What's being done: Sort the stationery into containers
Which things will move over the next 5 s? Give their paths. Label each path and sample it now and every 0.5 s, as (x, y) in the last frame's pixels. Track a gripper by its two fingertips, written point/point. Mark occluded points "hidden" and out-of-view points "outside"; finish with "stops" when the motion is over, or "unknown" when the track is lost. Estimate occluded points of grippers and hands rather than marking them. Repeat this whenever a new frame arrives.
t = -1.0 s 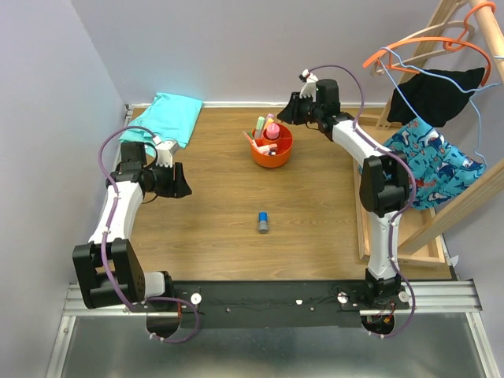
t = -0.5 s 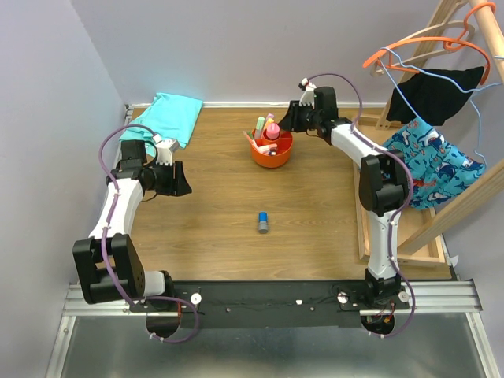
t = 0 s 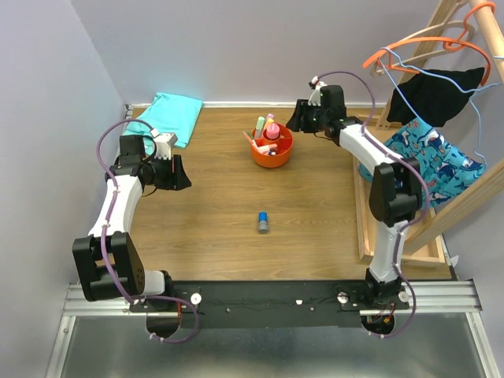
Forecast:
blue and grey glue stick: (263, 222) (263, 222) (263, 222) (266, 221) (267, 220) (277, 208) (288, 158) (294, 129) (284, 139) (284, 141) (283, 149)
robot's left gripper: (180, 181)/(191, 183) (180, 182)/(191, 184) (181, 189)/(192, 190) (182, 194)/(193, 195) (182, 192)/(193, 193) (182, 190)/(193, 191) (189, 173)/(198, 173) stops
robot's right gripper: (286, 127)/(297, 127) (277, 189)/(290, 189) (261, 218)/(277, 217) (256, 221)/(271, 219) (261, 221)/(270, 219) (269, 211)/(275, 207) (275, 158)/(281, 154) (285, 127)/(291, 125) (278, 132)/(284, 131) (277, 132)/(285, 131) (279, 135)/(292, 133)

